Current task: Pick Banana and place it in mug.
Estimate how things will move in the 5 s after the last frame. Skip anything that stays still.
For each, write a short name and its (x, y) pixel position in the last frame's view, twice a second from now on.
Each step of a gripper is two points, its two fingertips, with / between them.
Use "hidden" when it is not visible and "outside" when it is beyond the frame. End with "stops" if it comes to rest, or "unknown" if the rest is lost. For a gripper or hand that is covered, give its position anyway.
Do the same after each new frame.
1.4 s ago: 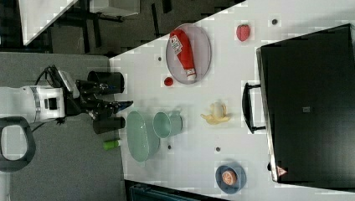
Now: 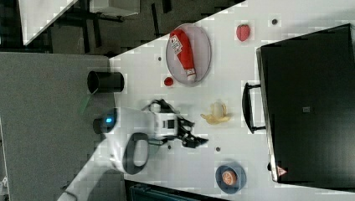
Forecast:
peeled toy banana: (216, 114) (216, 114) (216, 114) (200, 113) (173, 113) (148, 112) (131, 121) (135, 126) (140, 132) (158, 127) (164, 128)
black robot gripper: (209, 140)/(195, 124) (216, 130)/(202, 125) (220, 124)/(211, 120) (205, 120)/(199, 117) (179, 118)/(173, 116) (156, 116)/(149, 115) (138, 126)/(134, 124) (141, 131)/(137, 128) (145, 136)/(141, 133) (160, 136)/(151, 129) (156, 140)/(143, 127)

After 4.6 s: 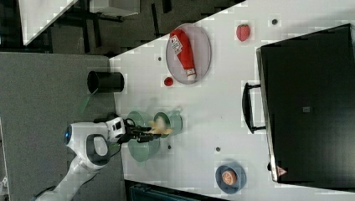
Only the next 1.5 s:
black robot gripper: (161, 135)/(152, 129) (155, 141)/(141, 126) (148, 145)/(131, 122) (141, 149)/(120, 117)

